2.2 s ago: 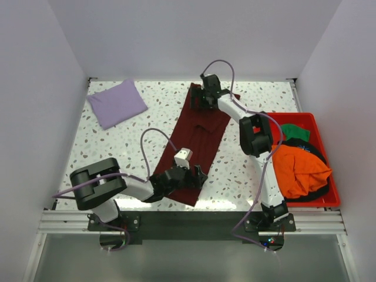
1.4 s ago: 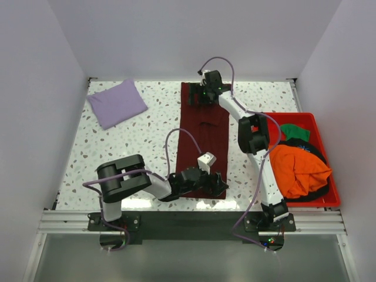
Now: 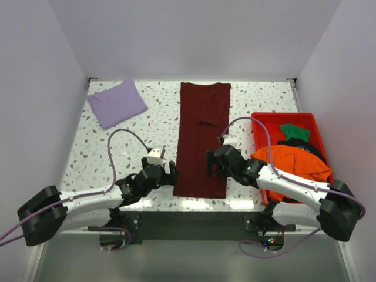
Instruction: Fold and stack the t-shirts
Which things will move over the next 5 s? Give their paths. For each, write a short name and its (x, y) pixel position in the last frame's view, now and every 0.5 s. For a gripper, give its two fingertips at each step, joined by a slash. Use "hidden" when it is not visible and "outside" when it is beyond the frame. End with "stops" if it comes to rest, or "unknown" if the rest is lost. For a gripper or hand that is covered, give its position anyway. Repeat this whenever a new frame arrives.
robot's left gripper: (161, 168)/(178, 172) (160, 171)/(177, 174) (160, 173)/(177, 177) (160, 175)/(177, 178) (162, 176)/(178, 180) (168, 179)/(180, 183) (171, 185)/(179, 187) (173, 189)/(179, 191) (177, 192)/(178, 192) (180, 191)/(180, 191) (179, 187)/(179, 187)
robot's right gripper: (207, 169)/(225, 168) (209, 184)/(227, 183) (215, 189)/(229, 189) (217, 194)/(225, 194) (219, 195)/(221, 195) (218, 194)/(218, 194) (219, 195)/(219, 195) (219, 195)/(219, 195) (219, 195)/(219, 195) (219, 195)/(219, 195) (222, 194)/(222, 194)

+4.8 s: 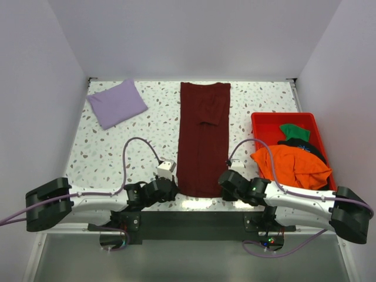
dark red t-shirt: (203, 140) (204, 139) (204, 136) (204, 129) (204, 122) (204, 120) stops
robot's left gripper: (179, 189)/(179, 189) (179, 184)/(179, 184) (178, 180)/(178, 180) (178, 164)/(178, 164) (180, 138)/(180, 138) (182, 130)/(182, 130) (182, 126)/(182, 126) (176, 123)/(186, 124) (165, 131)/(179, 131) (171, 140)/(184, 141) (176, 144)/(188, 145)
robot's right gripper: (221, 195)/(221, 195) (224, 193)/(224, 193) (223, 184)/(223, 184) (224, 172)/(224, 172) (224, 145)/(224, 145) (224, 134)/(224, 134) (222, 129)/(222, 129) (219, 125)/(224, 125) (217, 111)/(232, 111) (209, 131)/(221, 130) (205, 128)/(216, 127)

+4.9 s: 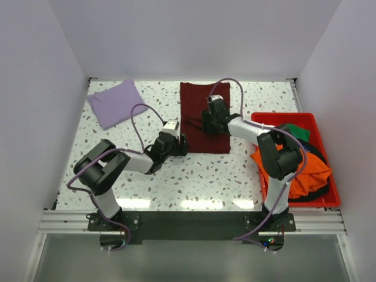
robot's left gripper: (175, 144)/(188, 145) (176, 145)/(188, 147) (173, 146)/(186, 148) (176, 146)/(186, 147) (182, 147)/(185, 147) (183, 147)/(186, 148) (182, 149)/(185, 150) (180, 149)/(185, 150) stops
robot's right gripper: (205, 129)/(217, 128) (207, 112)/(218, 110) (209, 119)/(221, 118) (201, 135)/(212, 133) (199, 128)/(210, 126) (199, 115)/(210, 114) (212, 125)/(225, 124) (224, 148)/(236, 148) (227, 152)/(237, 153) (225, 151)/(233, 152) (226, 150)/(228, 151)

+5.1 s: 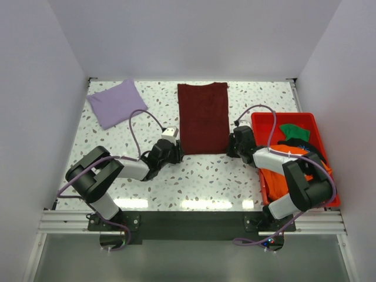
dark red t-shirt: (204, 119) (204, 119) (204, 122) (203, 131) (203, 133) (204, 130) (206, 125) (205, 122) stops
robot's left gripper: (179, 152)/(184, 153) (182, 151)/(184, 151) (181, 153)/(181, 153) (179, 154)/(179, 154) (183, 151)/(183, 151) (184, 139)/(184, 139) (182, 122)/(182, 122) (179, 113)/(179, 113) (178, 110)/(178, 110) (165, 104)/(178, 102) (167, 118)/(178, 117)
robot's right gripper: (227, 151)/(227, 151) (227, 151)/(227, 151) (227, 152)/(227, 152) (225, 159)/(225, 159) (231, 147)/(231, 147) (230, 127)/(230, 127) (227, 108)/(227, 108) (222, 100)/(222, 100) (220, 98)/(220, 98) (213, 98)/(228, 98) (196, 114)/(208, 113)

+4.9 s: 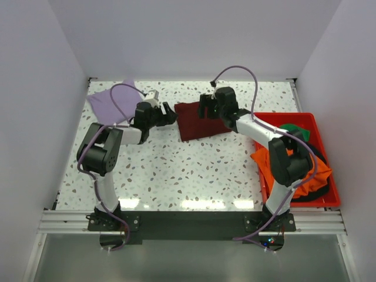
dark red t-shirt: (203, 120) (203, 120) (203, 120) (203, 120) (203, 120) (199, 118) (187, 113) (168, 103) (160, 97) (148, 91) (137, 87)
robot's left gripper: (166, 116)/(177, 115) (171, 119)/(181, 118) (173, 115)/(183, 115) (173, 108)/(184, 107) (178, 109)/(183, 108) (179, 109)/(179, 109) (166, 98)/(166, 98) (151, 85)/(151, 85) (146, 80)/(146, 80) (137, 72)/(137, 71) (123, 64)/(123, 64)
robot's right gripper: (198, 111)/(211, 110) (196, 124)/(208, 124) (197, 124)/(209, 124) (197, 123)/(209, 124) (197, 123)/(209, 124) (197, 125)/(211, 125) (202, 127)/(217, 127) (204, 130)/(219, 129) (205, 132)/(220, 132) stops

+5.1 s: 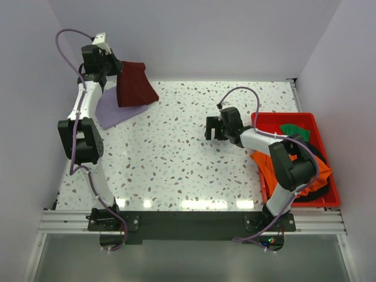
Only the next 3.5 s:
dark red t-shirt: (135, 86) (130, 88) (124, 90) (118, 92) (115, 95) (114, 99) stops
robot's left gripper: (121, 65)/(122, 65) (111, 68)/(111, 68) (104, 74)/(104, 74) (96, 74)/(96, 74) (93, 81)/(93, 81) (78, 92)/(93, 83) (111, 98)/(131, 92) (138, 133)/(158, 132)
robot's right gripper: (206, 135)/(221, 134) (206, 136)/(221, 135) (206, 136)/(221, 135) (205, 136)/(220, 135) (205, 136)/(220, 135) (205, 135)/(220, 134) (210, 132)/(225, 131) (221, 133)/(238, 132)

